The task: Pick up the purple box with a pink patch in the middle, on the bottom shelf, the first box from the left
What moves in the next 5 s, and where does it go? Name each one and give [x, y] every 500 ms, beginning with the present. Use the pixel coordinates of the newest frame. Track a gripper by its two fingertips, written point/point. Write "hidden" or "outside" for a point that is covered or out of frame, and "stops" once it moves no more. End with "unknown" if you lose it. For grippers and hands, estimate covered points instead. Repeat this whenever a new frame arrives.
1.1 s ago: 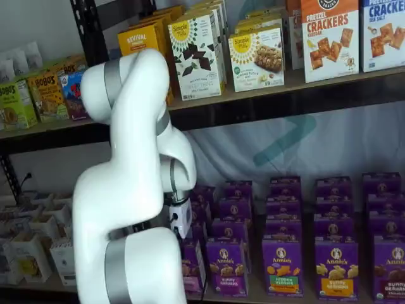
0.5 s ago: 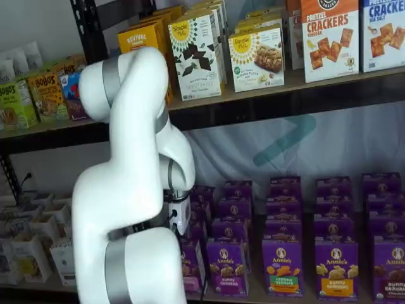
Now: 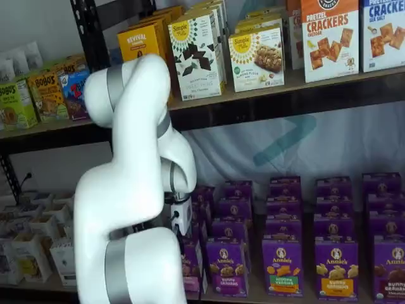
gripper: [181, 252]/[189, 233] [186, 252]/[192, 233] [185, 254]/[192, 236] [185, 259]/[192, 241] [184, 264]/[191, 246] [185, 264]/[191, 248] [185, 264]/[190, 252] stops

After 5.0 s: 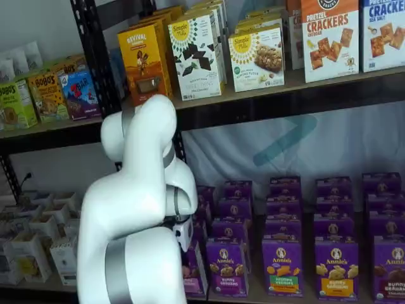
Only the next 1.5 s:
purple box with pink patch: [184, 269] [184, 266] [183, 263] [183, 258]
gripper: [186, 262]/[189, 254] [184, 262]/[187, 253] [182, 257]/[185, 247] [183, 250]/[186, 242]

